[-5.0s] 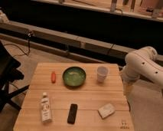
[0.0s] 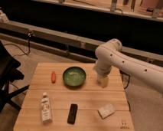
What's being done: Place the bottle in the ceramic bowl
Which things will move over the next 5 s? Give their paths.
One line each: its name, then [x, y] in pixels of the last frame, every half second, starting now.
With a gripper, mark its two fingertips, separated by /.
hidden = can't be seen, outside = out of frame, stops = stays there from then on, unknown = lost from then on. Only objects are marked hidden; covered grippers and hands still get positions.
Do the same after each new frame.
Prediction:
robot's right gripper: [104, 87]/[95, 71] [99, 86]/[90, 71] [97, 86]/[87, 71] [95, 86]/[84, 72] [92, 86]/[81, 72] [89, 86]/[78, 72] [86, 86]/[73, 73] [84, 86]/[71, 73] [81, 86]/[68, 74] [76, 88]/[62, 76] [73, 89]/[59, 78]

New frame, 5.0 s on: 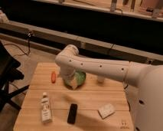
robot's right gripper: [73, 89]/[59, 78] [72, 90]/[58, 80] [68, 92]/[53, 83] [66, 93]/[51, 85] [64, 95]/[48, 88] [62, 96]/[46, 90] [61, 97]/[44, 92] [59, 98]/[42, 93] [59, 99]/[42, 93] [59, 99]/[42, 94] [58, 99]/[41, 94]

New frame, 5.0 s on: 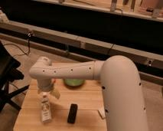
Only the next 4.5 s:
robot's right gripper: [58, 99]/[41, 94] [58, 99]/[41, 95] [57, 100]/[41, 95] [57, 100]/[40, 96] [57, 101]/[40, 96] [57, 101]/[41, 97] [57, 102]/[41, 97] [58, 102]/[41, 98] stops

